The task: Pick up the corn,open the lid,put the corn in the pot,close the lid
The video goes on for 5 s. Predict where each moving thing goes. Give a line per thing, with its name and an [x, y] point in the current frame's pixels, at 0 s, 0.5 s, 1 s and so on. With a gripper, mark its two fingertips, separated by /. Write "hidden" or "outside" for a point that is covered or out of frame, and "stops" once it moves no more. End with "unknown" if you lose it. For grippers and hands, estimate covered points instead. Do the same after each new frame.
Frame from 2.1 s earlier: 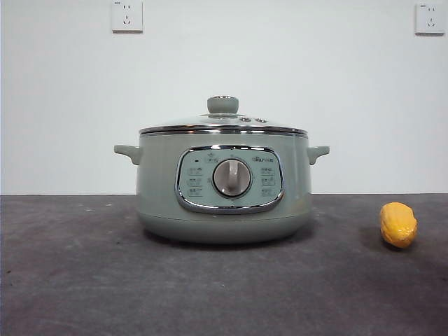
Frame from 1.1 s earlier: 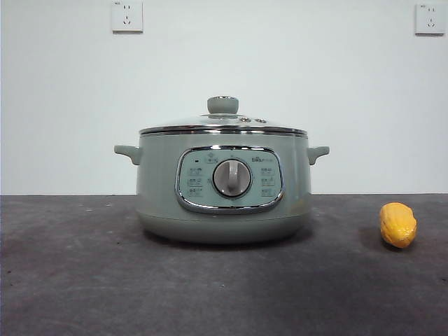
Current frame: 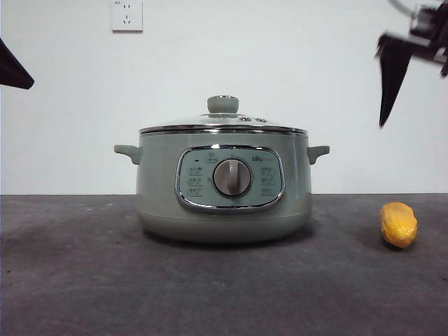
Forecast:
yellow corn cob: [398, 225] [398, 225] [408, 227] [425, 230] hidden hidden [442, 24] [440, 24] [430, 37] [368, 57] [269, 88]
glass pot lid with knob: [223, 122] [223, 122] [223, 122] [223, 122] [223, 122] [223, 122] [223, 122] [223, 122] [212, 102] [158, 76] [101, 79]
left gripper: [29, 87]/[33, 82] [23, 100]/[28, 94] [31, 106]/[36, 100] [72, 89]/[79, 82] [152, 58]/[163, 48] [187, 84]/[231, 60] [207, 111]/[252, 98] [208, 112]/[239, 110] [197, 89]/[228, 87] [147, 59]/[177, 58] [93, 61]/[123, 63]
right gripper: [381, 127]/[447, 146] [369, 202]/[443, 218] [388, 227]/[444, 234] [404, 234]/[440, 233] outside outside outside outside [423, 43]/[445, 36] [345, 64]/[390, 53] [249, 92]/[285, 86]

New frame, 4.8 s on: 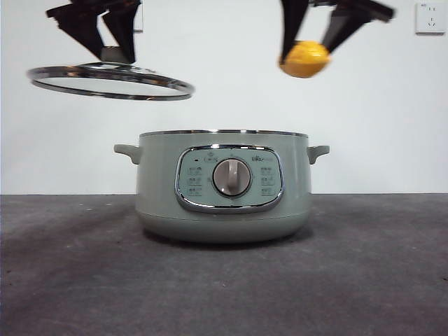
yellow corn cob: [305, 59] [227, 123] hidden hidden hidden hidden hidden hidden hidden hidden hidden
glass pot lid with knob: [111, 78] [88, 80] [87, 79] [87, 80] [116, 78] [195, 81] [225, 107] [208, 118] [219, 121] [225, 123] [225, 123]
left gripper: [103, 60]/[133, 62] [80, 63]/[111, 64] [78, 62]/[109, 63] [78, 63]/[109, 63] [104, 59]/[137, 59] [180, 61]/[213, 60] [211, 91]/[242, 90] [196, 104]/[227, 105] [206, 109]/[236, 109] [211, 111]/[241, 110] [183, 49]/[230, 36]
right gripper: [282, 63]/[324, 54] [209, 127]/[239, 125] [214, 169]/[242, 170] [223, 113]/[267, 112] outside outside outside outside outside outside outside

